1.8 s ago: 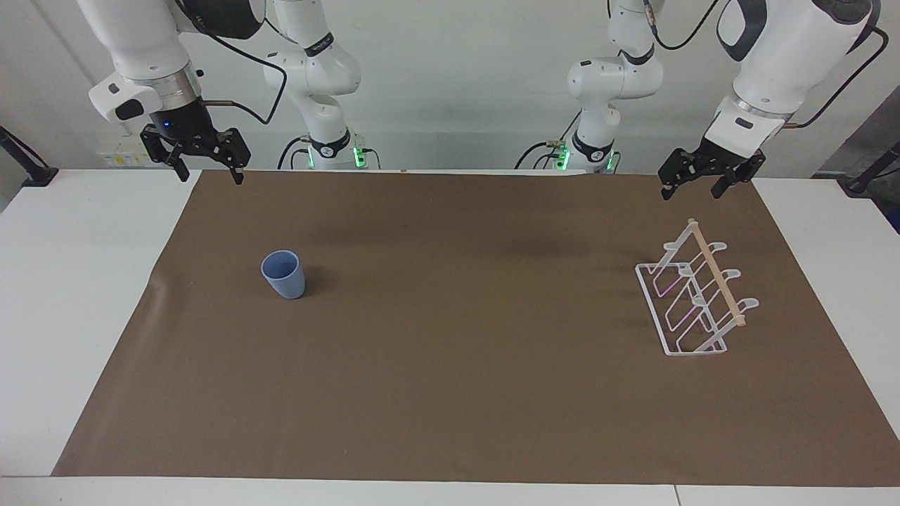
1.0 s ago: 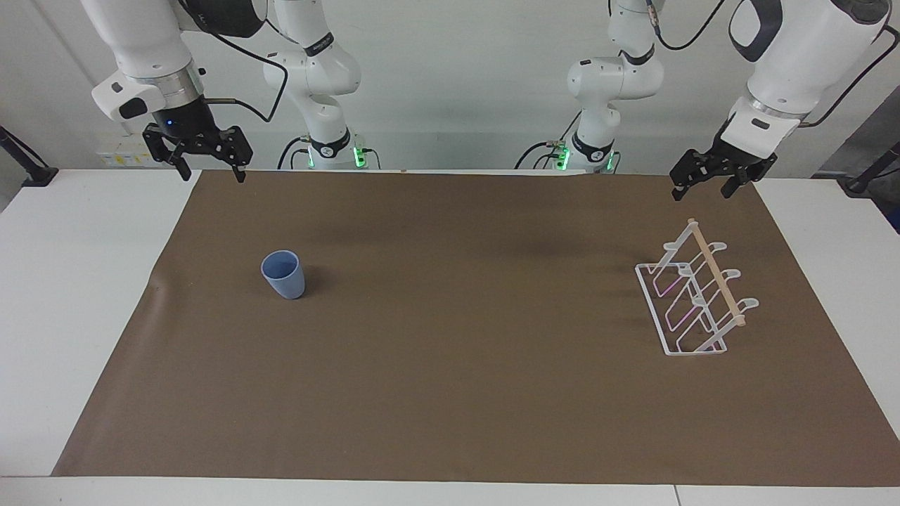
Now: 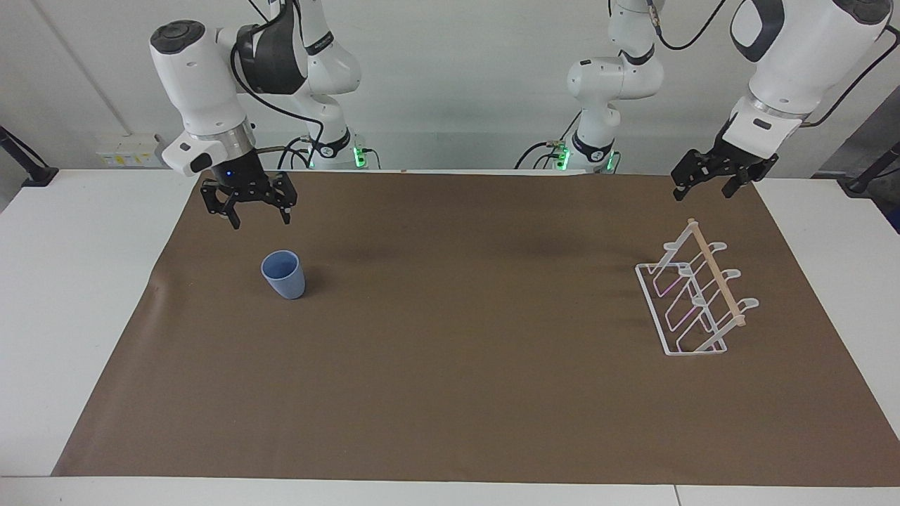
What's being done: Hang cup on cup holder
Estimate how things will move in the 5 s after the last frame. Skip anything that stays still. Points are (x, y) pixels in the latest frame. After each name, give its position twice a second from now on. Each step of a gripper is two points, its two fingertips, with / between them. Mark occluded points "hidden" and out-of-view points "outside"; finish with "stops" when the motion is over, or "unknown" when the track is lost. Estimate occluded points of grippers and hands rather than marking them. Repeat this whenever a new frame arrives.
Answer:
blue cup: (284, 274) (284, 274) (284, 274) (284, 274) (284, 274) (284, 274) (284, 274) (283, 274) (278, 277) (298, 273) (341, 261)
robot's left gripper: (680, 196)/(726, 192) (690, 197)/(735, 192) (672, 192)/(720, 190) (672, 193)/(719, 190) (673, 192)/(720, 190) (672, 193)/(719, 191) (672, 193)/(719, 190) (671, 193)/(718, 191) (668, 193)/(714, 191) (670, 190)/(711, 190) (675, 189)/(702, 185)
robot's right gripper: (239, 226)/(286, 222) (257, 262)/(301, 257) (276, 269)/(317, 264) (283, 260)/(322, 254) (284, 258)/(322, 253) (285, 260)/(321, 255) (290, 265)/(314, 263) (298, 268)/(300, 268) (290, 271)/(292, 271) (309, 265)/(311, 265) (346, 251)/(348, 251)

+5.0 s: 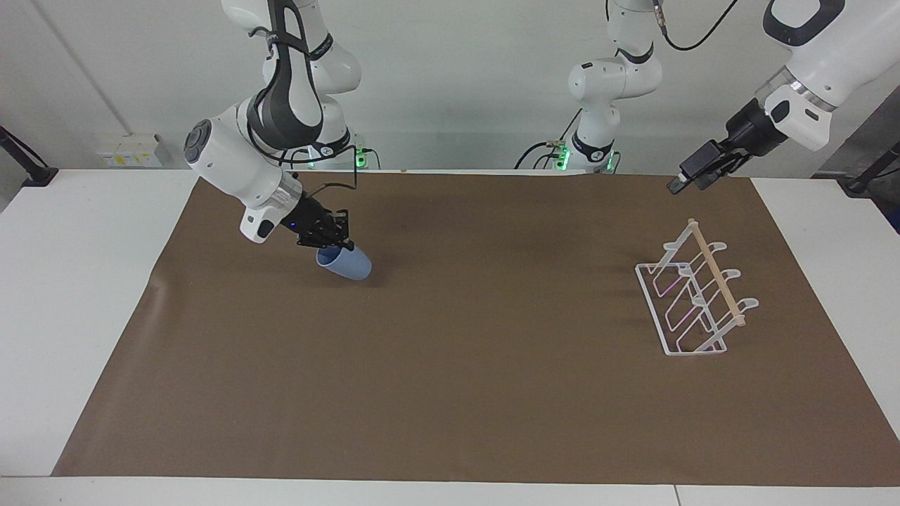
blue cup: (345, 260) (419, 230) (469, 189) (531, 167) (565, 143) (572, 141) (577, 139) (577, 139) (577, 139) (580, 142) (599, 157)
robot's left gripper: (674, 189)/(700, 185) (659, 186)/(667, 172) (654, 194)/(642, 166) (624, 192)/(608, 159) (605, 175)/(599, 140) (606, 164)/(599, 130) (602, 163)/(595, 129) (589, 164)/(584, 132) (586, 161)/(582, 136) (589, 162)/(584, 136) (608, 174)/(603, 149)
robot's right gripper: (351, 249)/(353, 248) (419, 215)/(420, 213) (466, 169)/(467, 167) (529, 145)/(530, 143) (559, 121)/(560, 119) (570, 117)/(571, 115) (570, 118)/(571, 116) (571, 118)/(572, 116) (570, 118)/(571, 116) (567, 123)/(574, 111) (551, 137)/(575, 94)

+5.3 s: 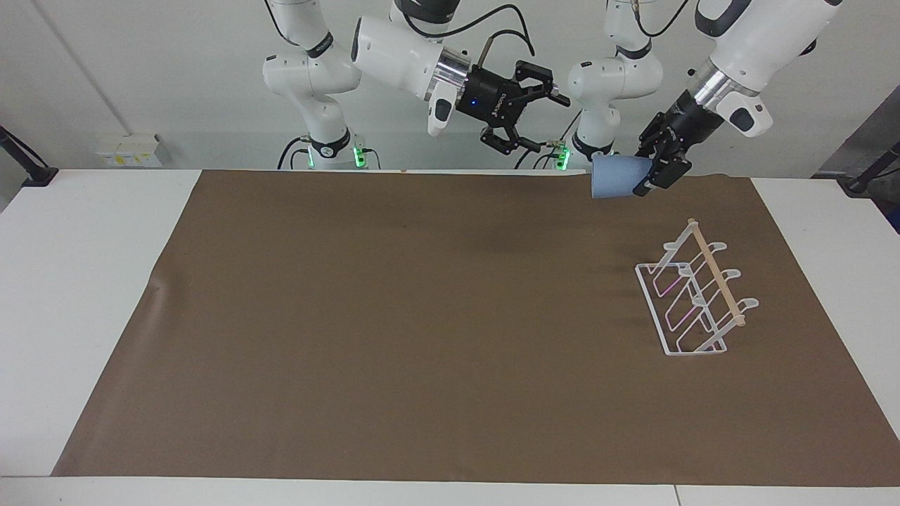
blue cup: (623, 176) (674, 208) (711, 247) (728, 278) (731, 293) (725, 299) (717, 299) (704, 306) (686, 319) stops
robot's left gripper: (640, 193)/(633, 169) (698, 220)/(692, 201) (733, 263)/(736, 243) (746, 286)/(757, 265) (745, 307)/(757, 284) (737, 310)/(751, 288) (727, 311)/(742, 289) (723, 312)/(740, 289) (727, 311)/(749, 283) (723, 298)/(747, 269) (717, 258)/(753, 235)
robot's right gripper: (541, 148)/(569, 106) (495, 182)/(530, 146) (410, 188)/(450, 160) (306, 196)/(354, 177) (242, 194)/(294, 187) (213, 197)/(263, 196) (201, 201)/(251, 201) (190, 200)/(239, 201) stops

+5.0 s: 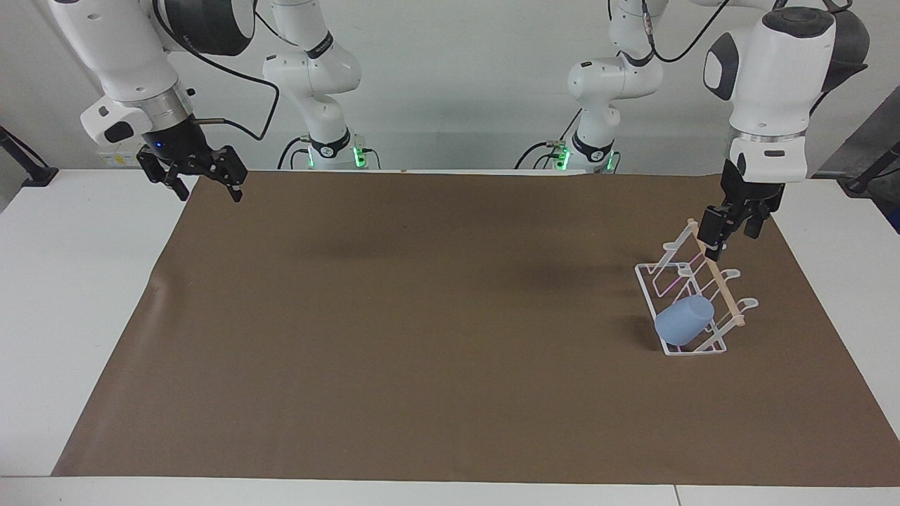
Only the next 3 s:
robot's left gripper: (715, 257)/(752, 235) (691, 241)/(737, 231) (677, 216)/(726, 212) (688, 210)/(736, 205) (683, 205)/(731, 201) (682, 186)/(730, 184) (678, 186)/(727, 187)

